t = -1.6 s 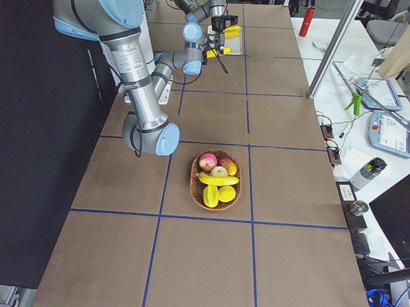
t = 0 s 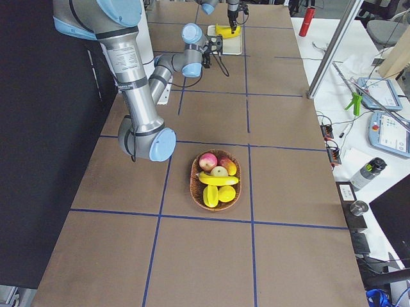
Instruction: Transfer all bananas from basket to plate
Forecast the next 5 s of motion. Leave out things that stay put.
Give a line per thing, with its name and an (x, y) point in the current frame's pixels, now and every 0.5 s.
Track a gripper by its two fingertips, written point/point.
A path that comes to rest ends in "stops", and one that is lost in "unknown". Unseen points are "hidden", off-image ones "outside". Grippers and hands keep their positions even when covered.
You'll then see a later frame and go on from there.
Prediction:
robot's left gripper: (232, 30)/(233, 33) (228, 35)/(229, 38) (227, 35)/(229, 41) (229, 31)/(231, 38) (230, 34)/(233, 40) (226, 39)/(230, 45) stops
robot's right gripper: (210, 48)/(210, 64) (210, 47)/(210, 64) (210, 48)/(210, 64) (215, 63)/(215, 80) (217, 100)/(217, 116) (213, 129)/(211, 147) (210, 161)/(205, 179) (207, 176)/(200, 194) (208, 172)/(200, 189) stops

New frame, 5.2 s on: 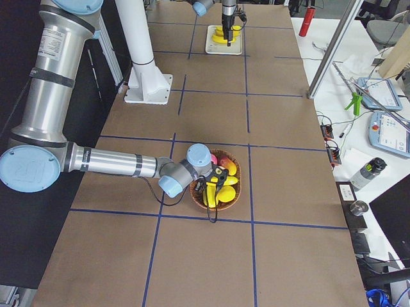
yellow banana: (218, 180) (222, 173) (226, 166) (229, 155) (231, 122) (233, 89) (227, 70) (220, 63) (216, 59) (214, 57) (213, 57)
robot's left gripper: (226, 40)/(229, 46) (226, 40)/(229, 46) (226, 40)/(229, 46) (225, 40)/(229, 46) (226, 40)/(229, 45) (228, 40)/(231, 41) (228, 41)/(231, 40) (225, 46)/(227, 44) (223, 49)/(224, 46) (220, 54)/(221, 52) (220, 56)/(221, 54)
robot's right gripper: (209, 175)/(202, 189) (208, 175)/(205, 182) (213, 167)/(209, 175) (221, 152)/(218, 161) (230, 114)/(230, 122) (226, 87)/(225, 94) (216, 70)/(215, 76) (209, 64)/(208, 70) (206, 61)/(206, 67) stops

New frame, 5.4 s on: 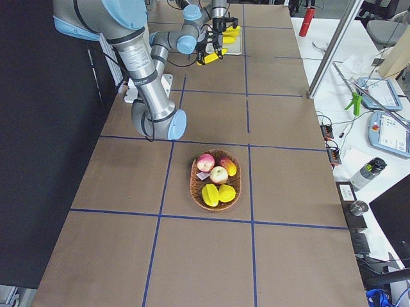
yellow banana: (212, 57) (218, 57) (224, 56) (231, 47) (229, 43) (226, 40) (225, 43) stops
robot's left gripper: (220, 57)/(220, 56) (221, 56)/(221, 56) (232, 54)/(234, 54) (239, 45)/(241, 45) (234, 36)/(236, 37) (230, 35)/(231, 37) (229, 38)/(230, 41) (230, 35)/(232, 41) (238, 20)/(240, 25) outside/(243, 4) outside
robot's right gripper: (204, 59)/(203, 64) (204, 51)/(203, 64) (202, 46)/(201, 61) (207, 41)/(206, 57) (219, 57)/(220, 71) (223, 66)/(224, 79) (223, 67)/(225, 80) (225, 72)/(227, 84) (232, 92)/(236, 104) (239, 120)/(245, 134) (242, 157)/(248, 177)

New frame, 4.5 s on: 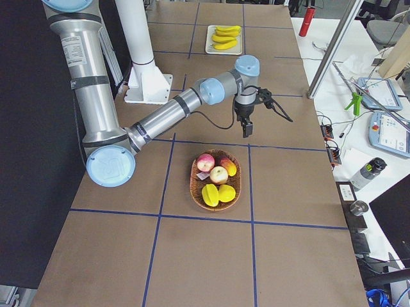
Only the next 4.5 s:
robot's left gripper: outside/(243, 4) outside outside outside outside stops
robot's right gripper: (239, 121)/(245, 136) (242, 158)/(248, 178) (255, 167)/(260, 189) (242, 185)/(245, 208) (238, 197)/(240, 220) (234, 200)/(235, 224) (220, 200)/(218, 224) stops

